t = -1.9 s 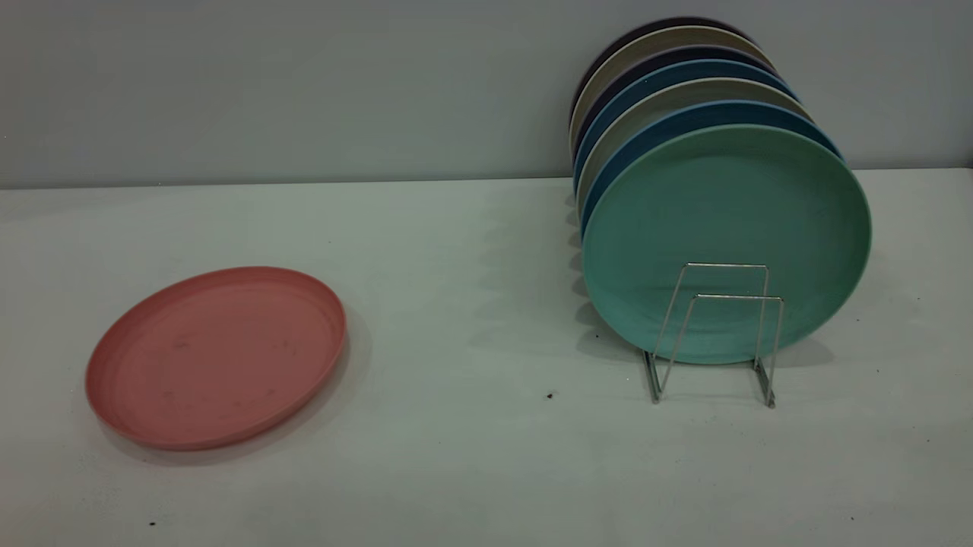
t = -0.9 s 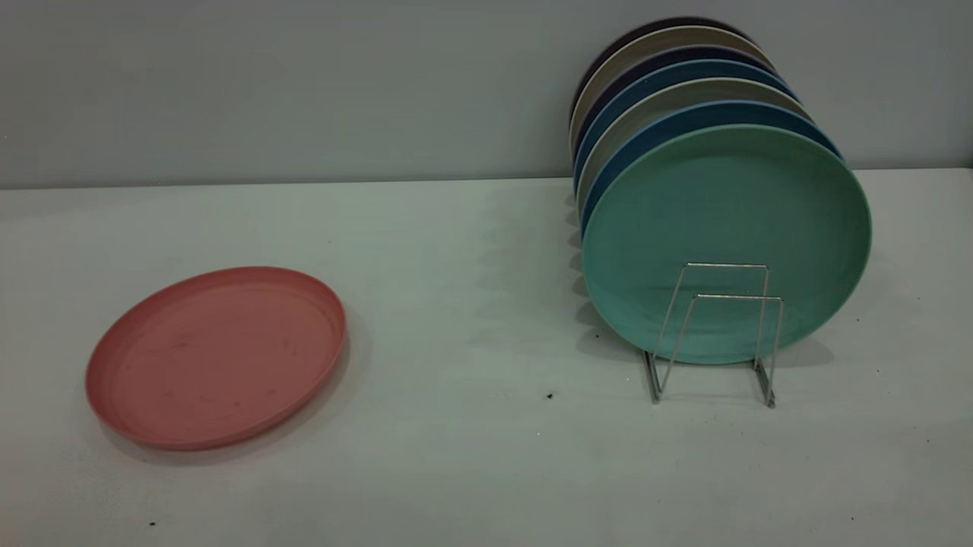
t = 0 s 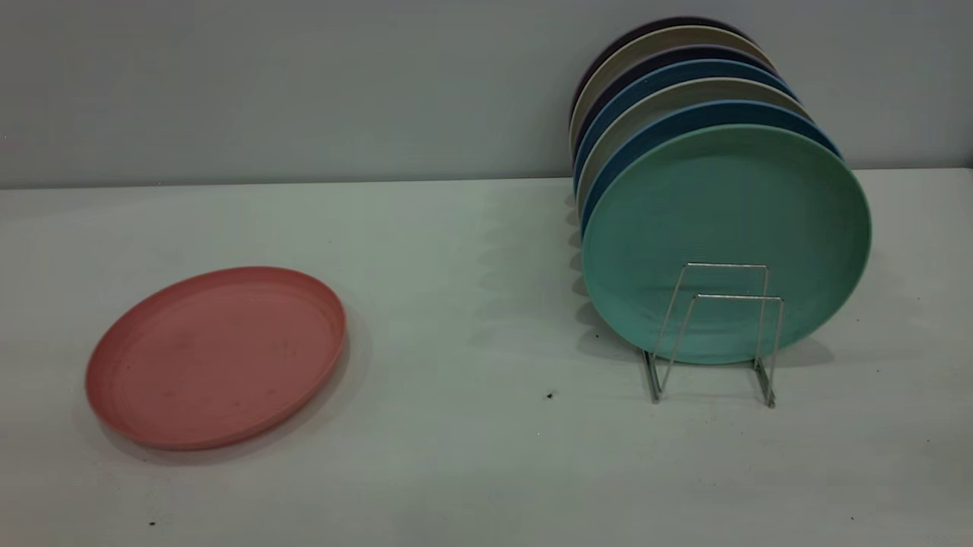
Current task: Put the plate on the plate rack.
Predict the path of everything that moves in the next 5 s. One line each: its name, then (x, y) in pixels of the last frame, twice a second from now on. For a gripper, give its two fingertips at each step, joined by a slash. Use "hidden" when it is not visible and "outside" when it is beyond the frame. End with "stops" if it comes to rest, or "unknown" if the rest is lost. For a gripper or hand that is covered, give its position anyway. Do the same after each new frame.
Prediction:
pink plate: (217, 357) (217, 357) (217, 357) (217, 357) (217, 357) (218, 356) (219, 351) (220, 347) (254, 299) (331, 282) (428, 319)
robot's left gripper: outside outside outside outside/(38, 318) (46, 321)/(86, 325) (78, 340)/(115, 343) (112, 344)/(124, 346) (128, 319)/(134, 321) (163, 208)/(164, 209) (260, 179)/(261, 180) (366, 194)/(367, 195)
robot's right gripper: outside outside outside outside outside outside outside outside (922, 141)/(970, 134) (765, 163)/(801, 163) (674, 204)/(713, 203)

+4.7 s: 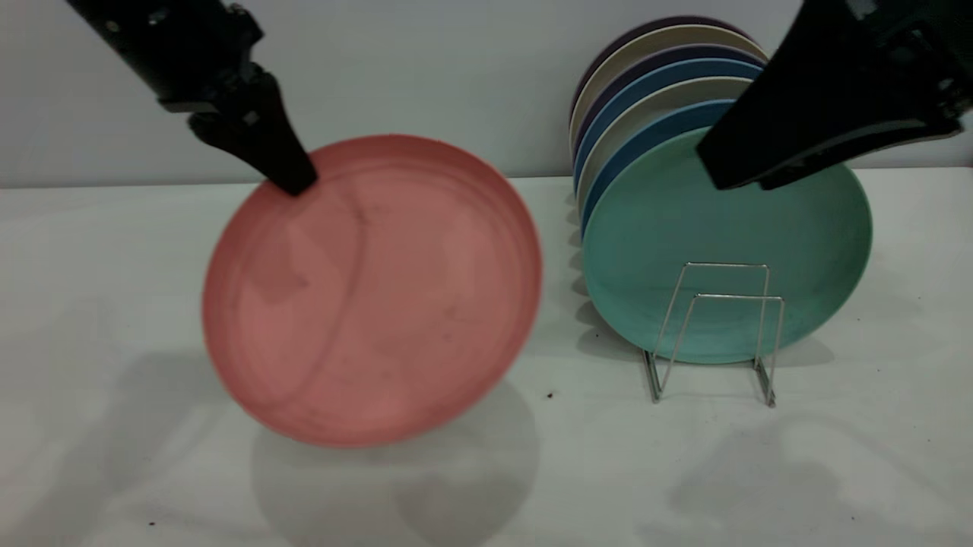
pink plate: (372, 290) (469, 341) (499, 360) (516, 347) (534, 365) (616, 323) (699, 281) (771, 226) (789, 146) (784, 127) (772, 148)
robot's left gripper: (306, 181)/(307, 182) (404, 205)/(405, 206) (434, 216)/(435, 217) (445, 201)/(446, 203) (391, 226)/(400, 241) (192, 221)/(236, 240) (144, 217)/(187, 224) (146, 214)/(191, 219) (148, 212)/(193, 218) (152, 207)/(197, 213) (154, 204)/(199, 210)
robot's right gripper: (716, 165)/(754, 169) (642, 241)/(686, 233) (598, 268)/(647, 266) (591, 296)/(603, 296) (602, 312)/(611, 310) (647, 296)/(654, 291) (751, 202)/(757, 193) (810, 150)/(810, 135) (823, 46)/(823, 28) (790, 59)/(790, 42) (797, 65)/(797, 49)

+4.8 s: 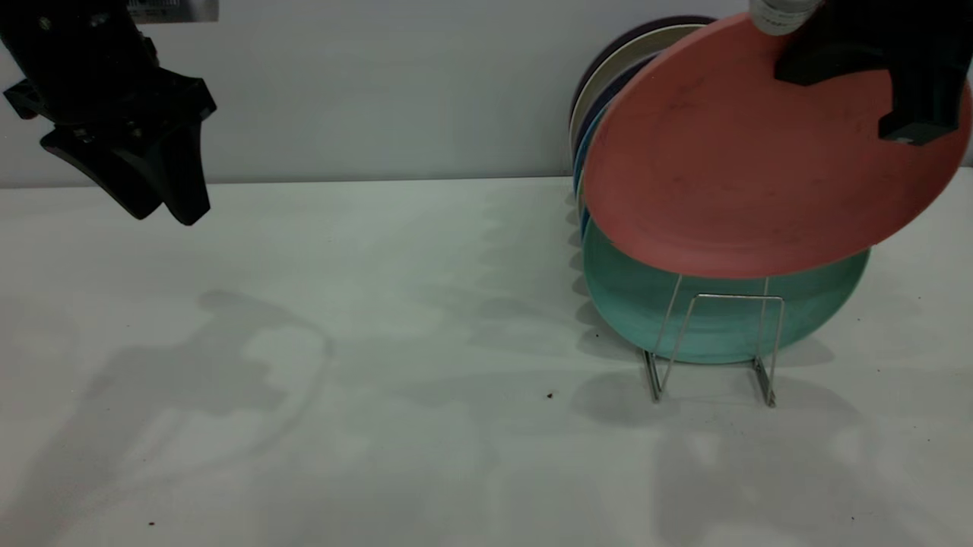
pink plate: (777, 141) (764, 159) (749, 193) (731, 241) (739, 268) stops
robot's left gripper: (152, 206)/(197, 212) (154, 204)/(199, 210) (154, 204)/(199, 210) (154, 204)/(199, 210) (154, 204)/(199, 210) (154, 205)/(199, 210) (153, 207)/(198, 212) (116, 105)/(163, 111) outside outside outside
robot's right gripper: (794, 69)/(794, 52) (783, 89)/(784, 73) (762, 124)/(762, 109) (739, 173)/(739, 159) (734, 198)/(734, 178) (735, 205)/(734, 163) (772, 146)/(775, 89) outside outside outside outside

